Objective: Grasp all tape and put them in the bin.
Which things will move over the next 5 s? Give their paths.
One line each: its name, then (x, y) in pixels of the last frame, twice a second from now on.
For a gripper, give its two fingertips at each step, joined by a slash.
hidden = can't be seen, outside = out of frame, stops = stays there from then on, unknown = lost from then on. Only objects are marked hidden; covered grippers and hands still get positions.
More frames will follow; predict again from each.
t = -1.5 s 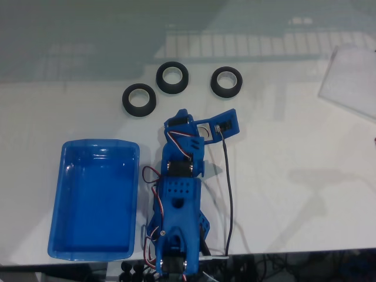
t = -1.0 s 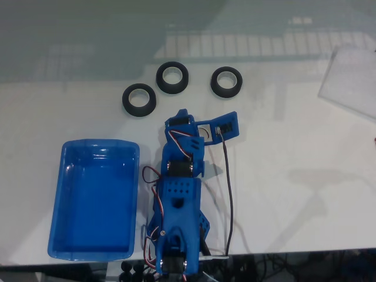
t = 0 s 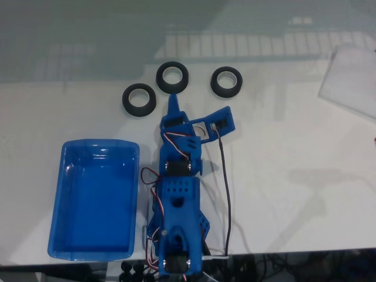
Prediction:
black tape roll: (139, 100) (139, 100) (139, 100) (127, 103) (112, 108) (97, 122) (81, 175) (84, 186) (86, 193) stops
gripper: (181, 117)/(178, 101) (163, 109)/(155, 92) (155, 116)/(146, 102) (153, 116)/(148, 109) (150, 106)/(148, 103) (109, 133)/(105, 131) (100, 175)/(96, 174) (94, 177)/(69, 172) (93, 141)/(67, 124) (165, 85)/(167, 58) (173, 89)/(178, 65)

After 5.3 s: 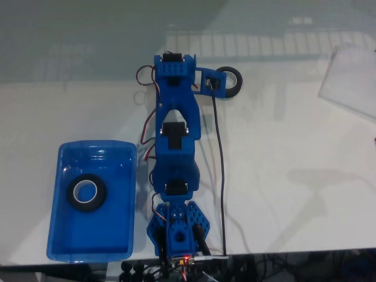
black tape roll: hidden hidden hidden hidden hidden hidden (84, 159) (82, 163) (81, 166) (83, 168) (85, 171)
gripper: (174, 92)/(178, 71) (171, 96)/(174, 79) (172, 96)/(174, 85) (172, 93)/(173, 90) (156, 92)/(156, 89) (113, 139)/(110, 136) (101, 170)/(97, 168) (100, 168)/(96, 166) (99, 168)/(86, 162) (96, 151)/(72, 132) (164, 72)/(172, 42)

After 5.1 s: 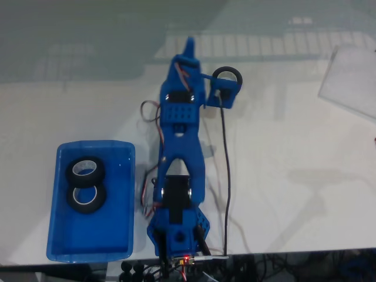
black tape roll: (226, 82) (226, 82) (226, 82) (226, 82) (224, 83) hidden hidden (86, 155) (84, 170) (81, 169) (81, 169)
gripper: (180, 70)/(192, 43) (206, 85)/(225, 63) (211, 96)/(227, 81) (212, 97)/(226, 86) (214, 94)/(216, 92) (205, 78)/(207, 76) (131, 105)/(131, 101) (98, 162)/(95, 160) (96, 178)/(93, 176) (95, 177)/(78, 165) (111, 127)/(101, 110)

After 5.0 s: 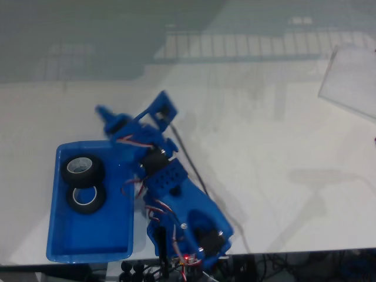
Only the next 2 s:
gripper: (111, 127)/(101, 110) (168, 103)/(167, 96) (176, 117)/(176, 117) stops

